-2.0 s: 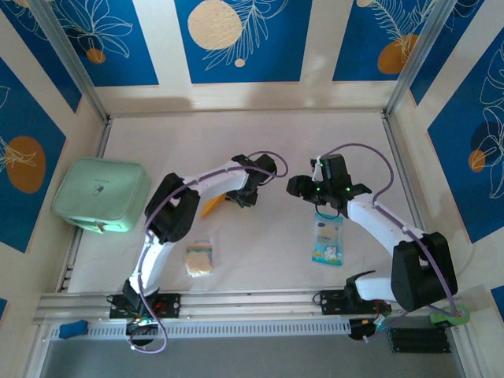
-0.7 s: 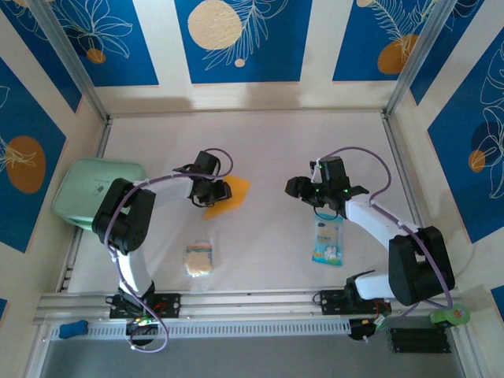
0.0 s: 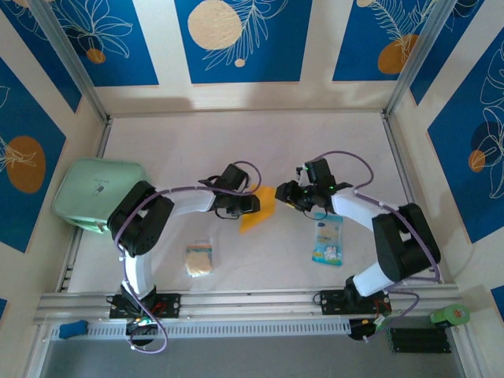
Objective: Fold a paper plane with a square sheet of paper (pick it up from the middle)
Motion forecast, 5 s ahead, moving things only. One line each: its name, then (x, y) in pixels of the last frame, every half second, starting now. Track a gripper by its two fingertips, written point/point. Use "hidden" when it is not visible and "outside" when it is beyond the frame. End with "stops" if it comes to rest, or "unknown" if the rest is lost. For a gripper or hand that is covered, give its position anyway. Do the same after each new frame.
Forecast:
robot's left gripper: (250, 210)/(257, 208) (250, 210)/(256, 208) (248, 209)/(254, 207) (245, 218)/(249, 216) (245, 218)/(246, 218) stops
robot's right gripper: (277, 196)/(285, 201) (256, 195)/(260, 197) (258, 201)/(262, 203) (260, 201)/(264, 203) (263, 191)/(269, 195) (257, 206)/(259, 207) (258, 210)/(259, 211) (262, 200)/(268, 205) (270, 215)/(276, 221) (267, 215)/(271, 219) (264, 210)/(267, 213)

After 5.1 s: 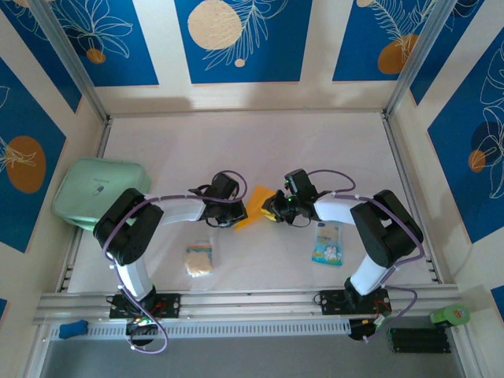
orange folded paper: (256, 207) (256, 207) (260, 207) (266, 206) (267, 206) (267, 206) (268, 209) (271, 210) (276, 210) (271, 207) (267, 206)
robot's left gripper: (243, 219)/(245, 218) (243, 219)/(246, 217) (242, 208)/(251, 207) (249, 209)/(262, 219) (260, 215)/(265, 224) (261, 218)/(264, 222) (262, 220)/(263, 221) (264, 224)/(264, 224) (265, 225)/(265, 225) (263, 221)/(263, 221) (263, 220)/(263, 220)
robot's right gripper: (264, 210)/(267, 213) (264, 213)/(265, 215) (269, 211)/(269, 211) (275, 208)/(275, 208) (276, 208)/(276, 208) (276, 208)/(276, 208) (275, 207)/(278, 211) (279, 202)/(286, 211) (285, 198)/(292, 207) (290, 202)/(300, 209) (279, 211)/(290, 216)

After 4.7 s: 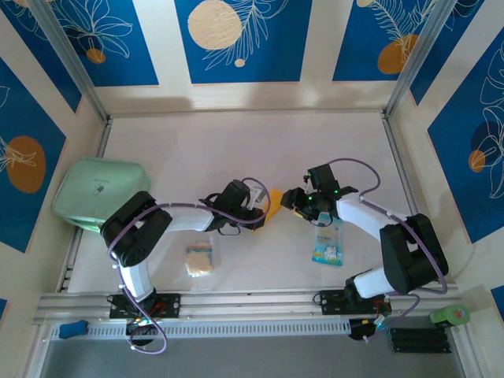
robot's right gripper: (284, 204)/(295, 211) (276, 212)/(288, 216) (271, 205)/(283, 209) (270, 206)/(282, 210) (269, 207)/(282, 210) (269, 206)/(282, 210) (272, 208)/(282, 211) (270, 209)/(282, 211) (268, 205)/(277, 208) (265, 202)/(267, 203) (262, 203)/(264, 204)

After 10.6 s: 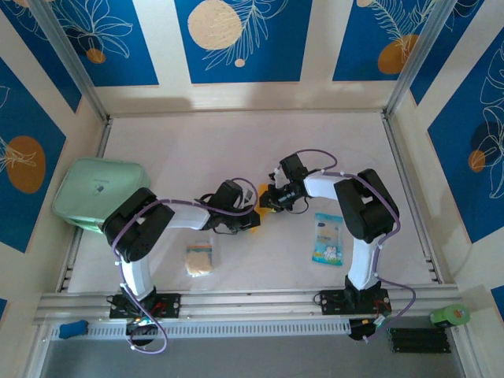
robot's left gripper: (260, 224)/(261, 224) (260, 225)/(260, 224) (260, 225)/(260, 224) (259, 219)/(260, 219) (257, 225)/(258, 225) (257, 225)/(257, 225) (257, 225)/(257, 225) (257, 225)/(257, 225) (261, 216)/(262, 216) stops
robot's right gripper: (261, 207)/(263, 208) (261, 202)/(264, 203) (257, 207)/(259, 207) (258, 208)/(260, 209) (259, 208)/(260, 209) (260, 198)/(262, 199) (264, 197)/(266, 197) (263, 198)/(265, 198) (263, 199)/(265, 199) (263, 198)/(264, 199) (267, 194)/(268, 194)

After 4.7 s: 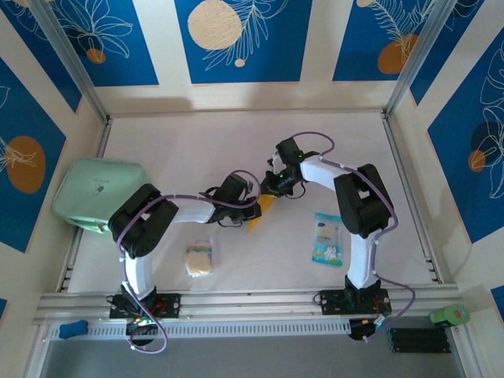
robot's left gripper: (259, 213)/(259, 213) (259, 214)/(259, 214) (259, 214)/(259, 214) (259, 214)/(259, 214) (259, 214)/(260, 214) (259, 214)/(260, 214) (264, 211)/(264, 211) (265, 212)/(265, 212) (256, 219)/(257, 219) (252, 223)/(253, 223) (255, 219)/(256, 219)
robot's right gripper: (263, 194)/(265, 194) (268, 199)/(270, 200) (268, 201)/(269, 201) (281, 186)/(282, 186) (280, 177)/(281, 177) (266, 200)/(266, 200) stops

